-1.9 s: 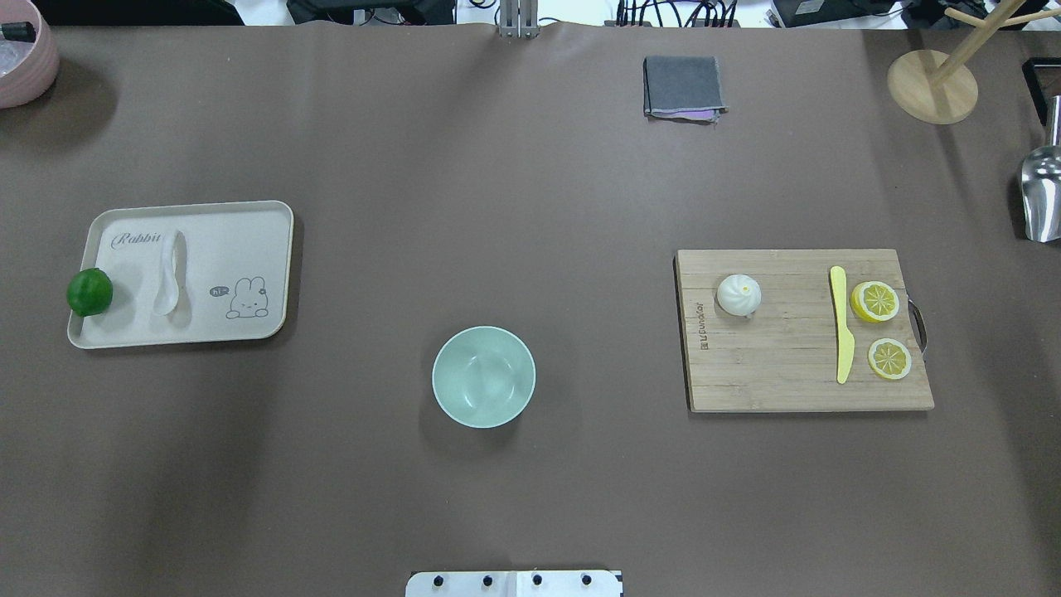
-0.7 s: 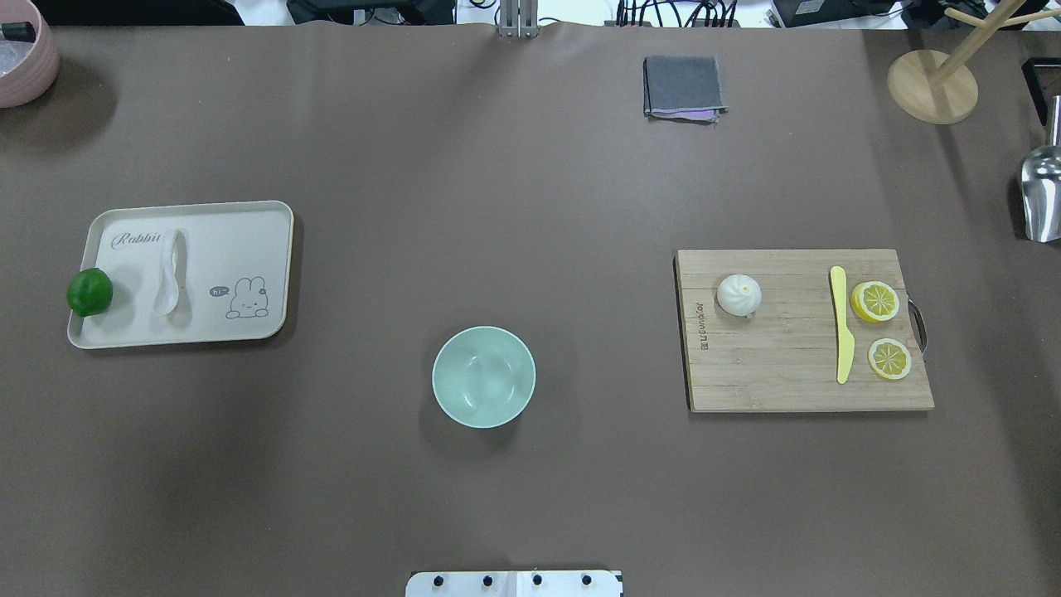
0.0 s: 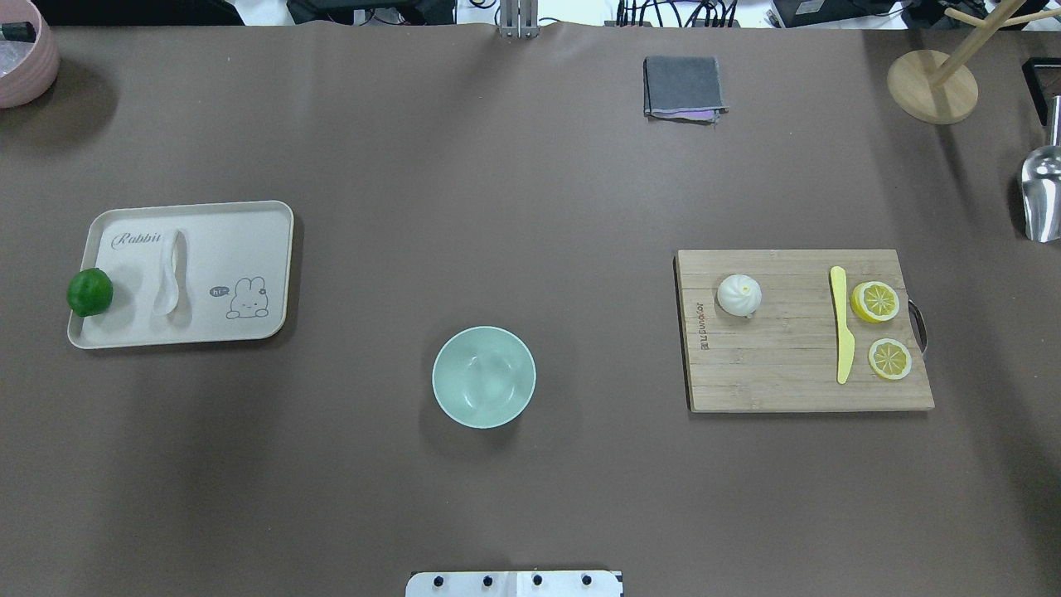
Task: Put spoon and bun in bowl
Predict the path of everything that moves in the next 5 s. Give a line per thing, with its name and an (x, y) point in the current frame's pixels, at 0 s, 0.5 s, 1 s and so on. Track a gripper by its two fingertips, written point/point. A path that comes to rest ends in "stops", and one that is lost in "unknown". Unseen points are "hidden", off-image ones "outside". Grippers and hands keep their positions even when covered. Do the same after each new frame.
white ceramic spoon: (169, 275) (169, 275) (169, 275) (169, 275) (169, 275) (169, 275) (168, 277) (165, 277) (183, 269) (270, 284) (409, 322)
robot's left gripper: outside outside (18, 224)/(78, 226) (99, 229)/(157, 231) (138, 242)/(184, 243) (154, 253)/(191, 253) (160, 257)/(185, 257) (164, 258)/(182, 258) (186, 245)/(195, 244) (258, 255)/(267, 253) (397, 291)/(407, 286)
robot's right gripper: outside (988, 256)/(1053, 252) (873, 271)/(937, 276) (853, 275)/(917, 280) (852, 276)/(916, 281) (852, 274)/(917, 279) (851, 275)/(916, 279) (852, 275)/(917, 280) (852, 276)/(917, 280) (847, 277)/(911, 283) (815, 284)/(879, 293)

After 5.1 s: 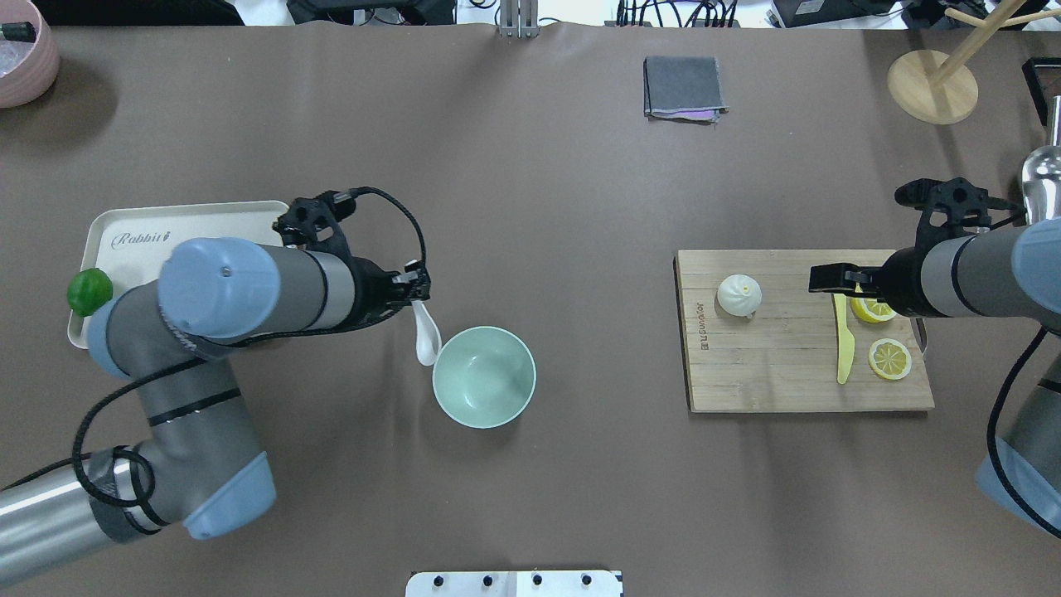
white ceramic spoon: (424, 327) (452, 347) (480, 368) (486, 368) stops
white steamed bun: (739, 295) (739, 295) (739, 295) (739, 295) (739, 295) (739, 295) (739, 295) (740, 294) (737, 289) (684, 277) hidden
robot's left gripper: (413, 295)/(423, 291) (468, 323)/(479, 318) (477, 348)/(487, 344) (468, 351)/(493, 343) (363, 326)/(424, 317) (168, 267)/(230, 275) (109, 254)/(171, 266) stops
robot's right gripper: (813, 285)/(877, 294) (806, 288)/(870, 297) (806, 288)/(870, 297) (805, 288)/(869, 297) (784, 287)/(849, 296) (736, 305)/(801, 309) (716, 305)/(768, 304) (725, 299)/(766, 297) (729, 295)/(745, 294) (675, 286)/(689, 287) (568, 329)/(577, 330)

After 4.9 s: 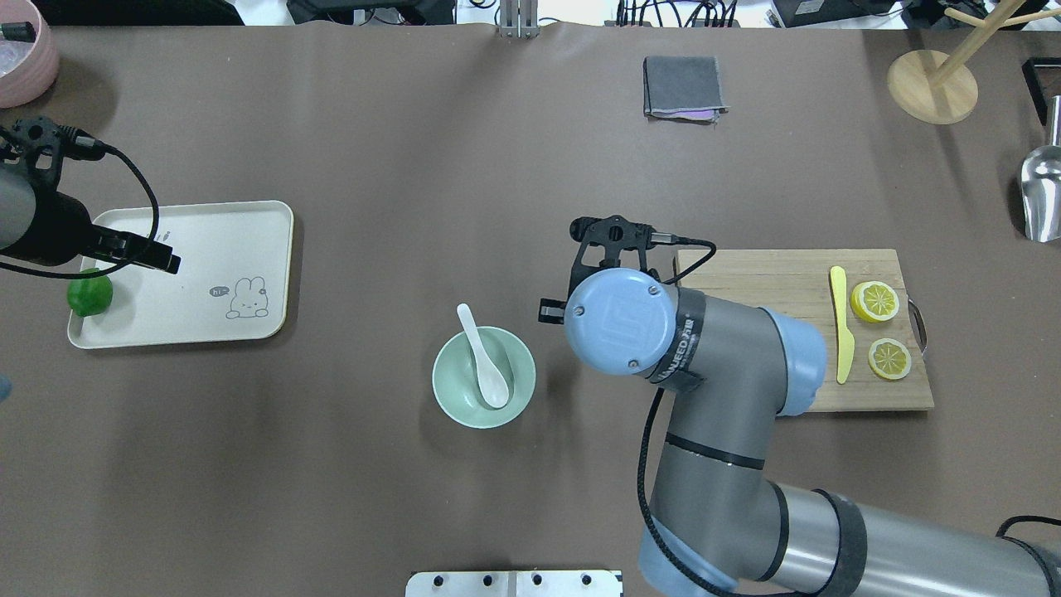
robot's left gripper: (115, 254)/(176, 266) (115, 254)/(176, 266) (115, 254)/(176, 266) (115, 255)/(176, 266) (94, 253)/(155, 264) outside outside outside outside stops
robot's right gripper: (586, 319)/(595, 320) (518, 374)/(527, 374) (491, 393)/(503, 394) (452, 389)/(513, 392) (489, 337)/(560, 343) (643, 275)/(711, 265) (831, 233)/(898, 212) outside outside outside outside

